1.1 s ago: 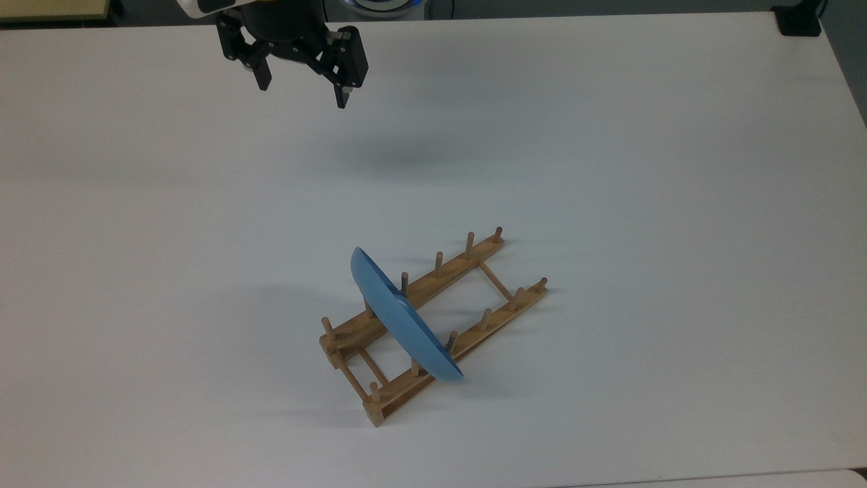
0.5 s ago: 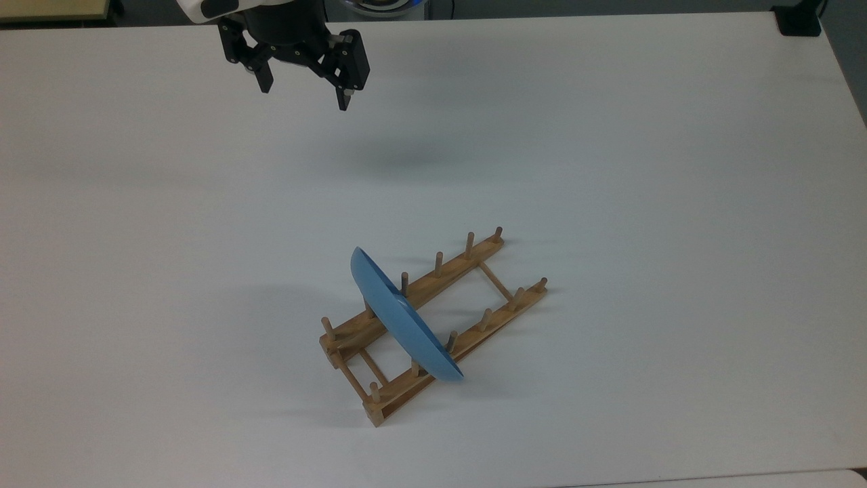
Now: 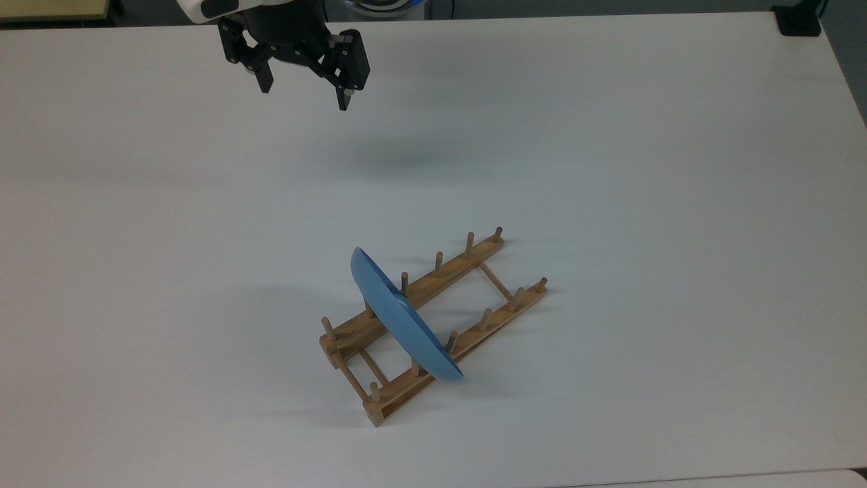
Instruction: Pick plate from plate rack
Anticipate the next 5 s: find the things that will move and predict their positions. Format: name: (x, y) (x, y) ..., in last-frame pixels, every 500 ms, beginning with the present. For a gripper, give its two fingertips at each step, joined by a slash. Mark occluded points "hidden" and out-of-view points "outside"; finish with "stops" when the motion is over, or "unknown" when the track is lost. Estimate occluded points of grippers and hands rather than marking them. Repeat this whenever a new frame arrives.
blue plate: (406, 317) (406, 317) (406, 317) (406, 317) (406, 317) (406, 317) (406, 317) (409, 322) (420, 337) (418, 328) (351, 263)
wooden plate rack: (433, 324) (433, 324) (433, 324) (433, 324) (433, 324) (433, 324) (433, 324) (436, 327) (446, 340) stops
gripper: (271, 87)/(342, 103) (271, 89)/(343, 102) (261, 92)/(335, 99) (242, 146)/(325, 152) (302, 194)/(378, 206) (364, 264)/(425, 272) (351, 289)/(398, 298) (369, 298)/(380, 300) (381, 298)/(386, 299) (373, 284)/(379, 285) (283, 200)/(290, 203)

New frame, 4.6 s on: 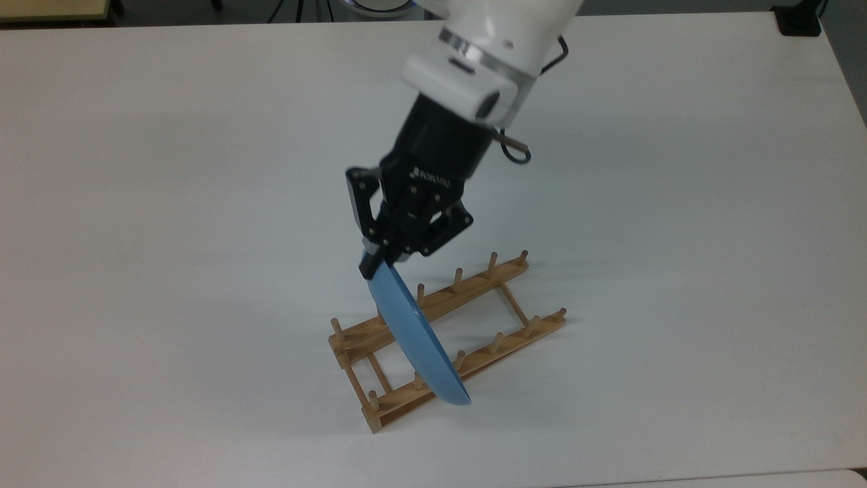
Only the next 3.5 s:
blue plate: (415, 323) (334, 248) (285, 200) (269, 205) (271, 227) (260, 221) stops
gripper: (366, 275)/(372, 276) (246, 180)/(253, 182) (210, 155)/(214, 155) (209, 179)/(213, 179) (213, 213)/(217, 213) (184, 202)/(210, 203) (168, 189)/(225, 195) (244, 103)/(315, 108)

